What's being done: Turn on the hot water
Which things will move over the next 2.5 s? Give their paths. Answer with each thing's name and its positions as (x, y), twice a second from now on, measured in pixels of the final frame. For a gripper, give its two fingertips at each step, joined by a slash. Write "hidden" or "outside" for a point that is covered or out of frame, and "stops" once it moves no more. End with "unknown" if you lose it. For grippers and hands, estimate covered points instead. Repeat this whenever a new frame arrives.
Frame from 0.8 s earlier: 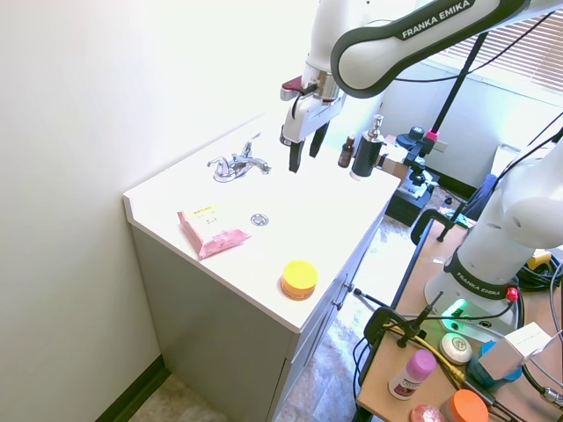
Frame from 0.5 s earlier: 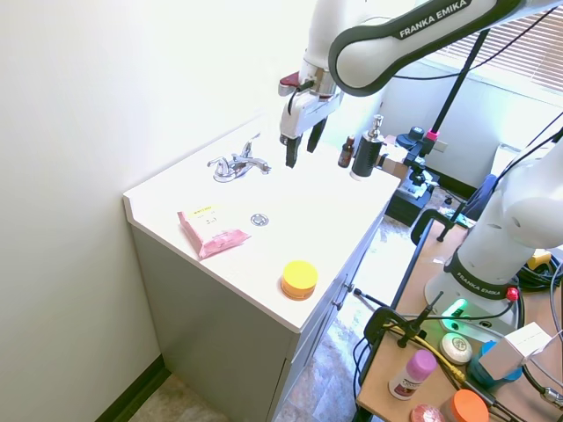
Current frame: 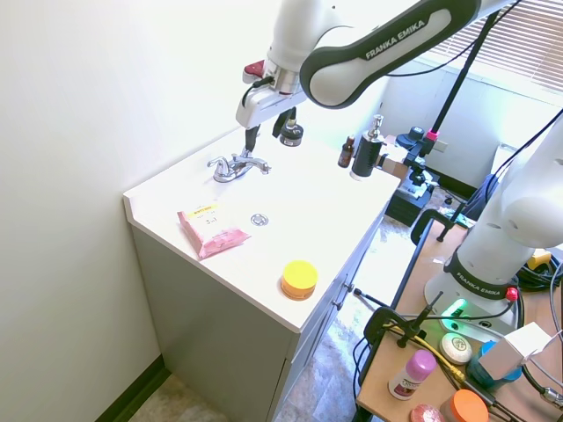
white robot gripper with black fingers: (249, 151)/(274, 137) (222, 156)/(247, 140) (209, 159)/(234, 144) (210, 163)/(235, 147) (220, 165)/(244, 148) (231, 164)/(255, 147)

